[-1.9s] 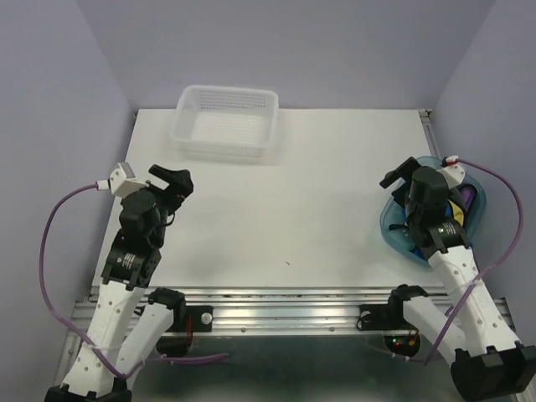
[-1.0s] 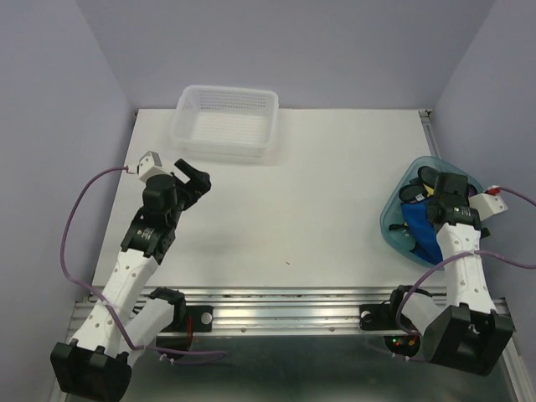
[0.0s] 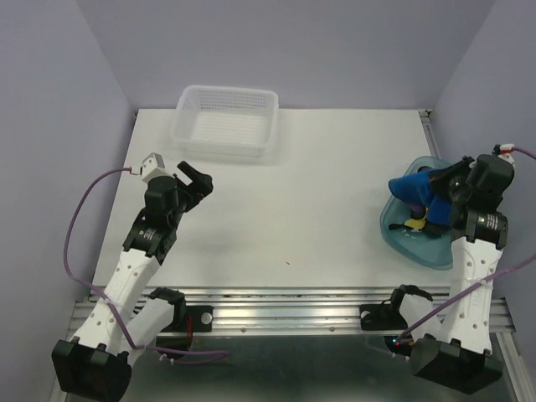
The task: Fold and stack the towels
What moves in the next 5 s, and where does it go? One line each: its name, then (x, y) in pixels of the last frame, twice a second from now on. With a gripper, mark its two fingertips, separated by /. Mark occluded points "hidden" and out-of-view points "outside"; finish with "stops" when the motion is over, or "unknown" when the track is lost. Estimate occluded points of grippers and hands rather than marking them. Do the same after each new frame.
blue and grey towel: (425, 194) (276, 209) (282, 240) (283, 246) (283, 246) (284, 247) (286, 247) (286, 245) (267, 205) (273, 200) (291, 217)
robot's left gripper: (188, 192)/(209, 177) (191, 194)/(212, 180) (212, 226)/(233, 214) (239, 252)/(263, 245) (249, 261)/(264, 258) (247, 265)/(252, 264) (252, 259)/(252, 259) (254, 247)/(254, 247) (253, 200)/(253, 200) (248, 198)/(248, 198) (262, 252)/(288, 256)
robot's right gripper: (428, 171)/(428, 171) (304, 194)/(317, 193) (315, 209)/(343, 210) (288, 213)/(315, 211) (284, 212)/(310, 210) (285, 214)/(309, 212) (293, 213)/(300, 212) (297, 209)/(297, 209) (290, 175)/(290, 175) (308, 178)/(308, 178) (310, 220)/(338, 223)

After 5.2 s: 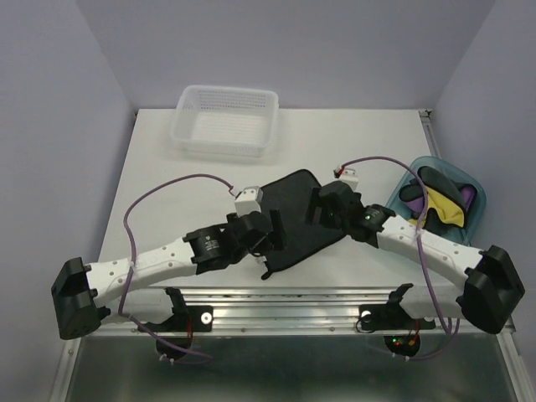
blue and grey towel: (294, 220) (294, 220) (287, 228) (283, 232) (283, 232) (283, 232) (283, 232) (283, 232) (280, 224) (278, 224) (279, 231)
robot's left gripper: (257, 236)/(285, 235) (226, 215)/(250, 204) (218, 211)/(242, 200) (226, 204)/(249, 198) (233, 201)/(247, 198) (238, 197)/(242, 196) (241, 197)/(241, 197) (241, 197)/(241, 197) (238, 185)/(238, 185) (232, 182)/(232, 182) (232, 212)/(232, 212)
robot's right gripper: (307, 213)/(335, 216) (305, 218)/(331, 223) (289, 253)/(313, 253) (295, 215)/(321, 218) (313, 206)/(338, 212) (309, 195)/(334, 200) (313, 191)/(326, 191) (316, 191)/(324, 191) (318, 188)/(318, 188) (315, 179)/(315, 179) (318, 204)/(318, 204)

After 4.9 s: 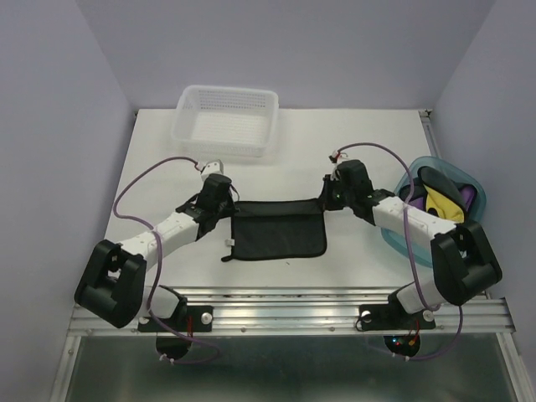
blue and grey towel: (279, 230) (279, 235) (279, 237) (280, 238) (280, 238) (280, 238) (280, 238) (286, 236) (275, 238) (272, 239) (269, 239)
robot's left gripper: (231, 204)/(231, 204) (236, 218)/(236, 218) (235, 218)/(235, 218) (234, 234)/(234, 234) (217, 243)/(241, 233) (223, 235)/(242, 229) (238, 231)/(238, 231) (246, 231)/(246, 231) (248, 233)/(248, 233) stops
robot's right gripper: (318, 201)/(318, 201) (320, 213)/(320, 213) (321, 217)/(321, 217) (321, 234)/(323, 234) (315, 237)/(334, 237) (318, 243)/(334, 245) (321, 240)/(324, 241) (323, 232)/(323, 232) (288, 230)/(288, 230) (261, 233)/(261, 233) (251, 232)/(251, 232)

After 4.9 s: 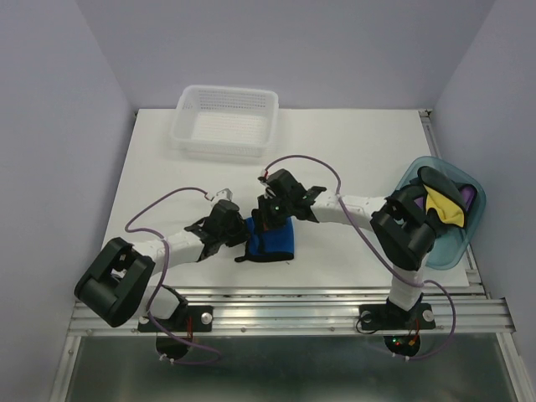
blue and grey towel: (270, 240) (269, 239) (268, 238) (268, 238) (268, 238) (268, 237) (268, 236) (260, 214) (254, 147) (259, 110) (256, 114)
robot's left gripper: (249, 234)/(249, 234) (248, 236)/(248, 236) (240, 239)/(248, 236) (228, 236)/(250, 226) (235, 235)/(256, 229) (243, 230)/(258, 226) (253, 228)/(253, 228) (251, 193)/(251, 193) (246, 123)/(246, 123) (253, 91)/(253, 91) (250, 99)/(250, 99)
robot's right gripper: (254, 233)/(254, 233) (250, 232)/(250, 232) (246, 231)/(255, 231) (257, 206)/(280, 203) (277, 209)/(302, 207) (279, 208)/(305, 207) (284, 209)/(310, 207) (314, 196)/(342, 201) (324, 195)/(354, 201) stops

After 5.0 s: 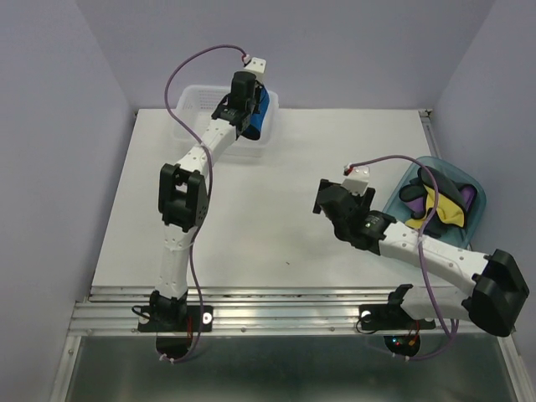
blue and grey towel: (255, 115) (256, 124) (244, 125) (240, 127) stops
yellow and grey towel: (441, 203) (441, 203) (441, 203) (441, 203) (441, 203) (441, 203) (441, 203) (439, 203) (436, 202) (412, 178) (340, 144)
robot's left gripper: (250, 100)/(250, 100) (254, 116)/(254, 116) (238, 116)/(238, 116) (219, 121)/(239, 119) (209, 114)/(234, 109) (219, 170)/(245, 166) (223, 182)/(249, 176) (220, 187)/(247, 181) (218, 192)/(246, 187) (216, 195)/(243, 188) (210, 201)/(236, 193)
robot's right gripper: (323, 196)/(353, 202) (321, 196)/(351, 201) (319, 197)/(348, 201) (318, 195)/(348, 200) (367, 180)/(395, 193) (419, 199)/(443, 217) (422, 196)/(445, 214) (421, 186)/(444, 202) (435, 187)/(437, 189) (449, 145)/(451, 146) (350, 122)/(350, 122)

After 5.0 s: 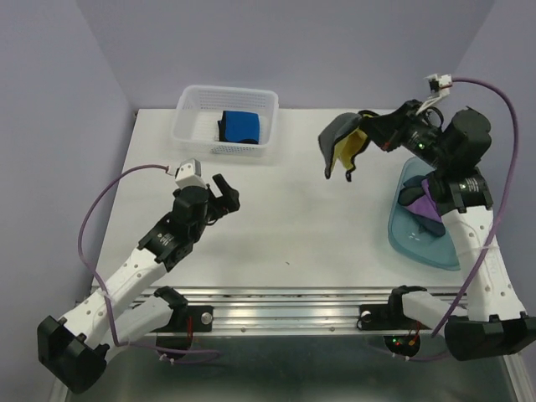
yellow and grey towel: (346, 141) (264, 186) (276, 205) (276, 205) (276, 205) (276, 205) (276, 205) (276, 205) (274, 205) (268, 214) (250, 231)
robot's left gripper: (211, 200)/(236, 192) (199, 213)/(223, 200) (221, 234)/(245, 224) (243, 231)/(264, 223) (253, 223)/(254, 223) (251, 220)/(251, 220) (250, 219)/(251, 219) (245, 224)/(255, 220) (248, 218)/(248, 218) (241, 203)/(241, 203) (239, 205)/(239, 205)
robot's right gripper: (358, 120)/(359, 120) (282, 155)/(284, 154) (315, 213)/(340, 215) (319, 215)/(345, 220) (316, 217)/(342, 220) (304, 232)/(329, 223) (307, 221)/(323, 214) (314, 215)/(315, 215) (314, 216)/(315, 216) (314, 213)/(314, 213) (296, 224)/(300, 222)

